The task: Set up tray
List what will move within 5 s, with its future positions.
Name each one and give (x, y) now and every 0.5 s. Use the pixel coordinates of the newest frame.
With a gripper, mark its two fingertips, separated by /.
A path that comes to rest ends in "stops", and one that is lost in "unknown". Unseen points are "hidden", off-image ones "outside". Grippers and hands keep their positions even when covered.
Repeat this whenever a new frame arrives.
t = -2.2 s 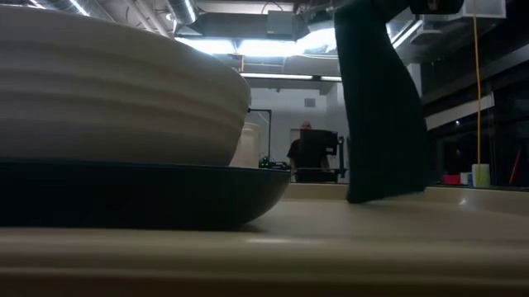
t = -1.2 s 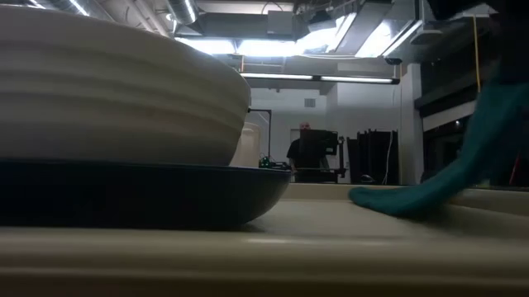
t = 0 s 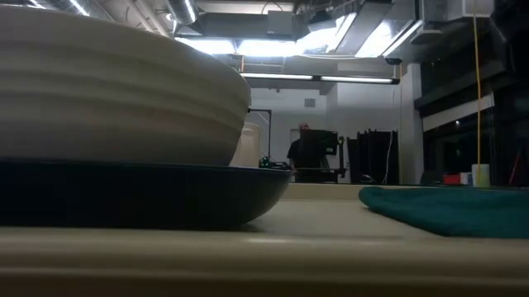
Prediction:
right gripper: outside outside outside outside outside outside outside outside (313, 57)/(343, 71) (278, 147)/(304, 150) (266, 172)/(291, 174)

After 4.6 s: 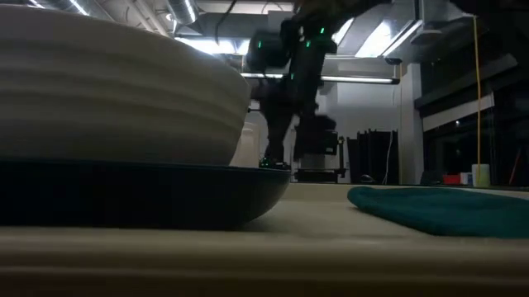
table knife: hidden hidden hidden hidden hidden hidden hidden hidden hidden (339, 82) (404, 29)
right gripper: (271, 165)/(297, 166) (266, 172)/(290, 174) (264, 178)/(285, 180) (267, 186)/(285, 188) (270, 190)/(286, 191) (272, 190)/(285, 191) (273, 189)/(282, 189) (274, 187)/(279, 188) (294, 141)/(301, 142) (332, 86)/(339, 86) (405, 29)/(413, 28)

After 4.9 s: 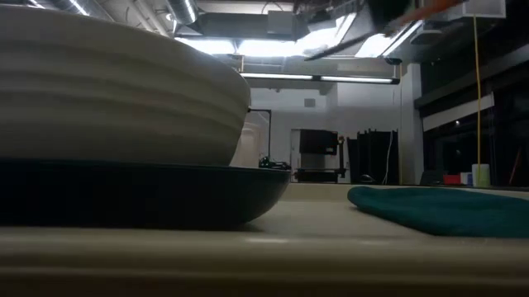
table knife: (387, 29) (455, 48) (498, 98) (500, 153) (500, 174) (500, 187) (498, 205) stops
right gripper: (382, 31)/(390, 30) (468, 46)/(477, 44) (508, 99)/(519, 97) (526, 153)/(527, 152) (527, 175)/(527, 175) (527, 189)/(527, 189) (527, 206)/(527, 206) (527, 212)/(527, 212) (527, 208)/(527, 209) (509, 167)/(527, 167) (412, 49)/(468, 54)

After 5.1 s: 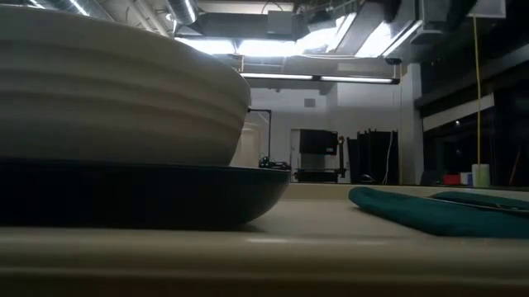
right gripper: (388, 22)/(453, 29) outside outside outside (488, 73)/(519, 54) outside outside outside outside outside outside

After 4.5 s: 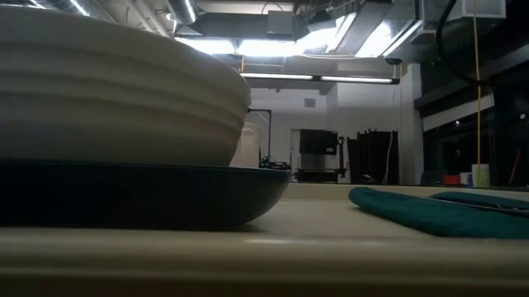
metal fork: hidden hidden (487, 112) (452, 132) (458, 166) (466, 175) (469, 190) (468, 199) (466, 209) stops
right gripper: outside outside outside (438, 138)/(447, 139) (454, 171)/(462, 173) (473, 181)/(482, 182) (484, 197)/(494, 199) (482, 206)/(493, 208) (479, 214)/(492, 216) (455, 202)/(488, 207) (407, 72)/(445, 74)

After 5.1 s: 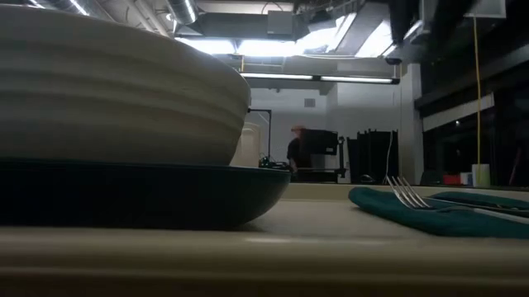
right gripper: (398, 45)/(436, 48) outside outside outside (384, 15)/(388, 17) (383, 13)/(387, 15) (384, 13)/(387, 16) (384, 13)/(388, 16) (384, 8)/(387, 11) stops
left gripper: outside outside outside outside (241, 12)/(250, 7) (249, 89)/(260, 88) (245, 140)/(261, 140) (236, 158)/(256, 159) (241, 168)/(262, 169) (241, 178)/(261, 179) (241, 185)/(260, 186)

